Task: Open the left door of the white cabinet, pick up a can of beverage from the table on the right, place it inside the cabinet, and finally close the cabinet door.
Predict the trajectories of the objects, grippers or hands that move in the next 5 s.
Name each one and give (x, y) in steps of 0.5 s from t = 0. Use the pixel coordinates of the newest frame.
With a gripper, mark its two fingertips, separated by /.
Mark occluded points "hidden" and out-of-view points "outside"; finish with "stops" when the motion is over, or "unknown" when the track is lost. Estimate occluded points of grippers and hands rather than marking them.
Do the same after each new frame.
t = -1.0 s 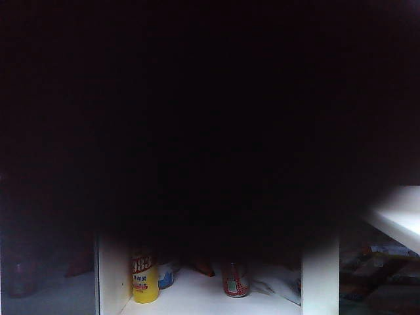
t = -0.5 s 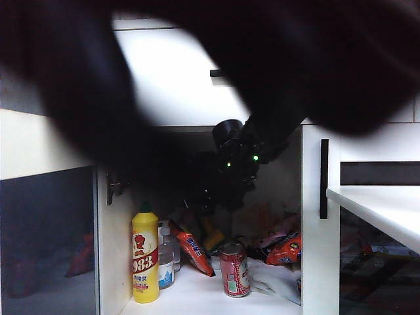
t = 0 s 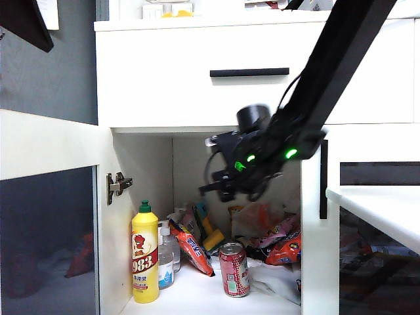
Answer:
white cabinet door with glass panel: (52, 215) (52, 215) (52, 215) (52, 215) (53, 215) (57, 215) (76, 213) (221, 222) stops
robot's left gripper: (2, 35)/(48, 48) (1, 30)/(47, 42) outside/(35, 41) outside/(30, 82) outside/(26, 106) (9, 153)/(32, 140) (76, 144)/(100, 125) outside (209, 82)/(212, 77) (248, 106)/(249, 105) (258, 128)/(259, 127)
robot's right gripper: (219, 194)/(231, 191) (281, 101)/(297, 99) outside outside outside outside outside outside outside outside outside

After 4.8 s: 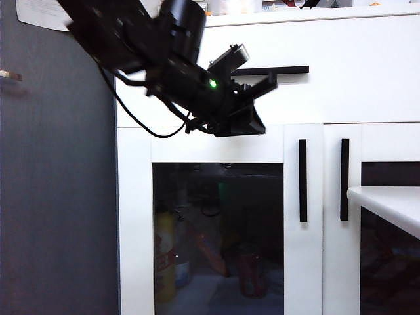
robot's left gripper: (262, 130)/(264, 129) (253, 140)/(254, 139) (261, 124)/(262, 124) (229, 19)/(231, 18) outside outside (74, 103)/(75, 102) (50, 80)/(51, 79) outside outside outside
robot's right gripper: outside outside outside outside outside outside (412, 38)/outside outside outside outside outside

